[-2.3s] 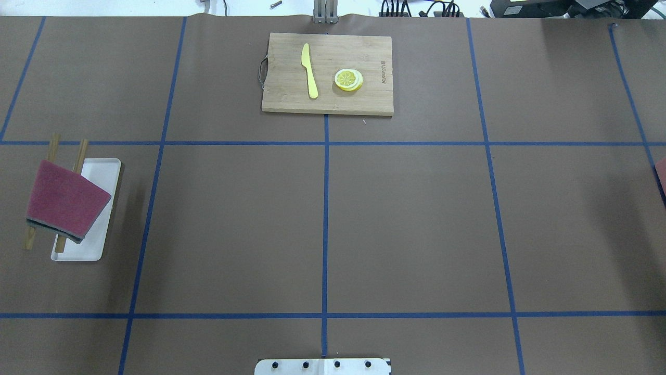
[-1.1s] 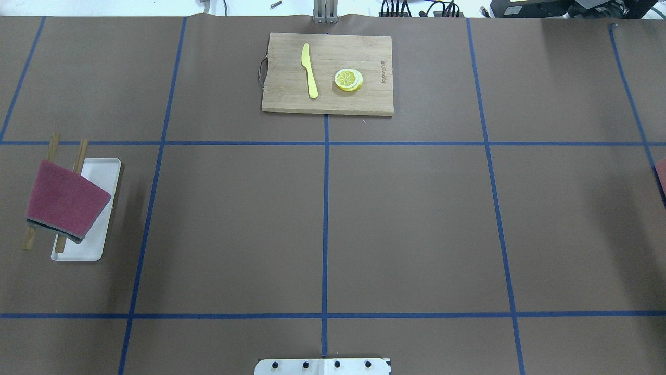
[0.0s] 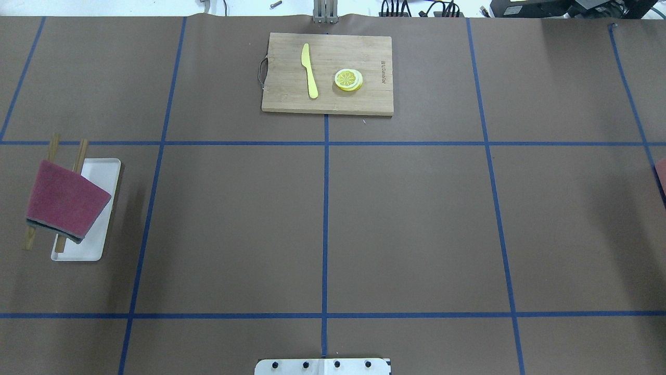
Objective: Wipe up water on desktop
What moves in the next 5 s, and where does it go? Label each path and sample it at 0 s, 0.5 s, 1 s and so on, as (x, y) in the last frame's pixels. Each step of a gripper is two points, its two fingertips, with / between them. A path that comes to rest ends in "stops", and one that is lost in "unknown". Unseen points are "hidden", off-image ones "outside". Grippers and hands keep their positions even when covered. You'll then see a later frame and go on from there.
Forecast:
robot's left gripper: outside outside outside outside outside/(4, 174) (3, 175)/(39, 175) (19, 179)/(50, 179) (25, 181)/(47, 181) (27, 182)/(48, 182) (28, 183)/(48, 183) (37, 183)/(41, 183)

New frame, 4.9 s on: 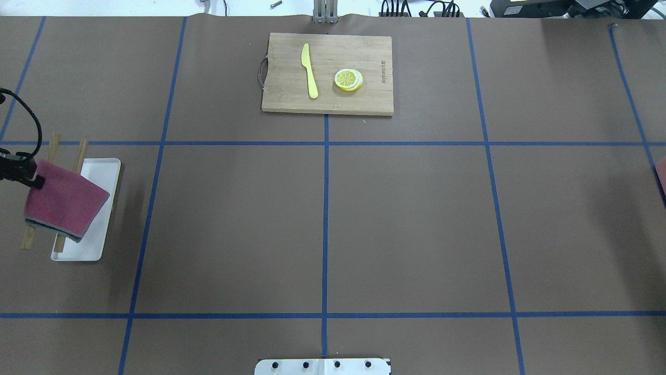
pink cloth with grey edge: (65, 200) (63, 198) (63, 192) (123, 167) (206, 152) (301, 148) (344, 146) (377, 143) (385, 141) (386, 143) (386, 149)
robot's left gripper: (36, 183)/(42, 183) (40, 181)/(41, 181) (40, 175)/(41, 175) (76, 143)/(78, 143) (189, 131)/(190, 130) (290, 126)/(292, 125) (351, 120)/(352, 119) (376, 118)/(378, 117) (381, 117)/(382, 115) (382, 118)/(383, 117) (382, 129)/(383, 128)
robot's right gripper: outside outside outside outside outside (615, 163)/(638, 139) (518, 152)/(538, 125) (427, 162)/(450, 131) (388, 187)/(413, 157) (384, 183)/(409, 155) (386, 175)/(411, 149)

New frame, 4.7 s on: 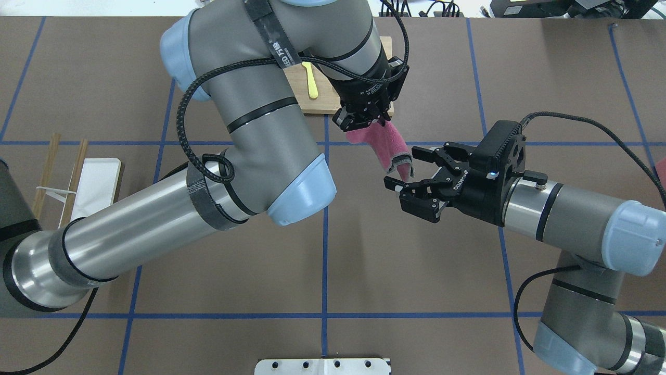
pink cloth with grey edge: (386, 144) (386, 151) (387, 153) (388, 154) (390, 156) (422, 157) (471, 156) (624, 122) hidden hidden hidden
robot's left gripper: (381, 120)/(383, 119) (384, 132)/(385, 130) (386, 133)/(388, 132) (387, 132)/(389, 131) (384, 133)/(392, 126) (329, 110)/(369, 69) (228, 80)/(269, 43) (139, 77)/(182, 51) (47, 77)/(91, 56) outside/(32, 76) outside
robot's right gripper: (385, 180)/(410, 152) (387, 174)/(412, 149) (388, 175)/(410, 153) (396, 165)/(398, 163) (397, 164)/(398, 163) (427, 170)/(428, 168) (507, 156)/(508, 155) (642, 121)/(643, 120) outside outside outside

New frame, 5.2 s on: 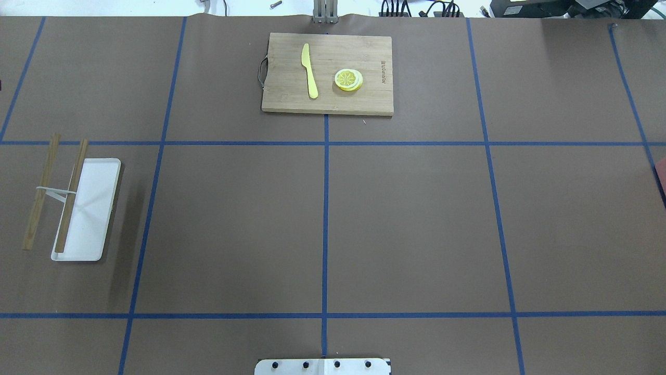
pink cloth with grey edge: hidden hidden hidden hidden (661, 130) (587, 142) (527, 179) (469, 218) (424, 244) (424, 245) (485, 234)
robot's right gripper: outside outside outside outside outside (608, 132)/(610, 131) (525, 188)/(526, 187) (467, 221)/(469, 220) (408, 243)/(410, 243) (433, 238)/(435, 238) (507, 229)/(509, 228)

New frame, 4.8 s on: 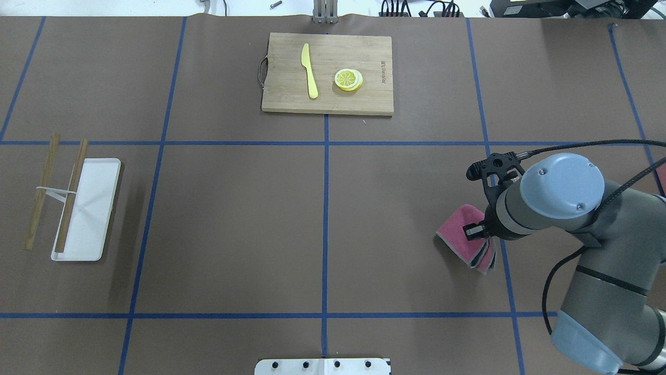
pink cloth with grey edge: (467, 237) (497, 233) (440, 251) (406, 262) (419, 256) (479, 240) (577, 216) hidden hidden hidden hidden
robot's right gripper: (482, 233)/(484, 232) (515, 223)/(517, 223) (431, 238)/(433, 237) (380, 253)/(382, 252) (409, 242)/(411, 241) (487, 234)/(489, 233) (578, 212)/(580, 211) outside outside outside outside

